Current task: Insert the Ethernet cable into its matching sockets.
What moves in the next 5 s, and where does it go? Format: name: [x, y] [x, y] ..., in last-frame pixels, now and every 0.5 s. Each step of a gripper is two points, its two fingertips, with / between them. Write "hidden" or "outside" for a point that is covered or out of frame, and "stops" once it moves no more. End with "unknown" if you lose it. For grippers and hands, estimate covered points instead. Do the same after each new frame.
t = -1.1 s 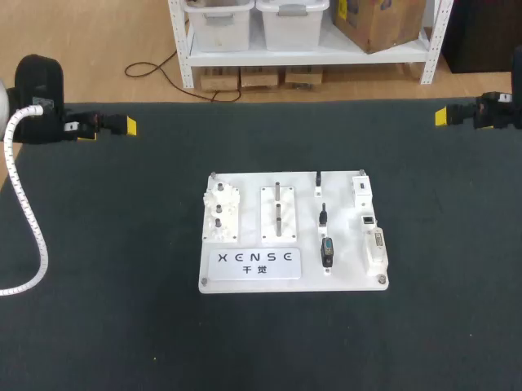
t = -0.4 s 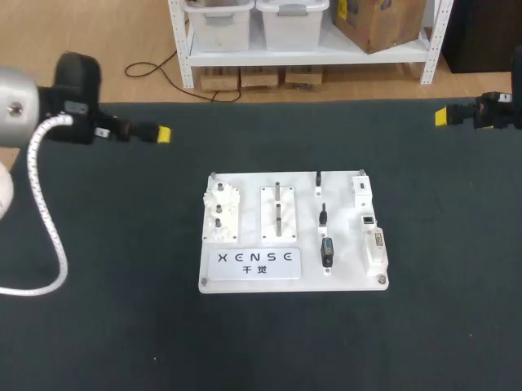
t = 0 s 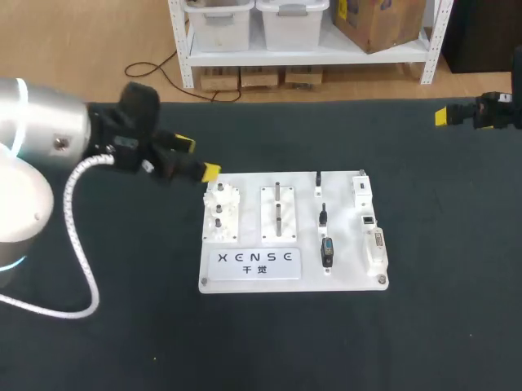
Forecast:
robot's left gripper: [191, 147]/[214, 171] [239, 164]/[243, 204] [249, 174]/[251, 215] [252, 181]/[254, 221] stops
robot's right gripper: [439, 121]/[474, 124] [439, 121]/[474, 124] [439, 121]/[474, 124] [439, 121]/[474, 124] [438, 123]/[473, 125] [370, 141]/[409, 134] [328, 169]/[378, 167] [303, 201]/[354, 196] [302, 213]/[352, 208] [314, 217]/[339, 214] [321, 219]/[331, 217]

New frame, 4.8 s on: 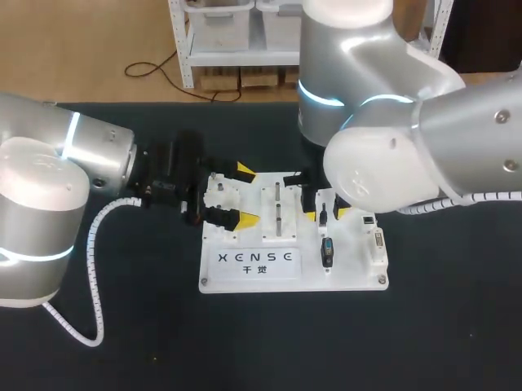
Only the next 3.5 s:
black Ethernet cable plug: [323, 216] [329, 207] [340, 201] [361, 200] [370, 203] [372, 207] stops
robot's right gripper: [316, 219]/[337, 217] [322, 217]/[329, 216] [338, 201]/[345, 200] [360, 203]/[368, 202] [367, 208]/[374, 207] [368, 211]/[375, 210] stops

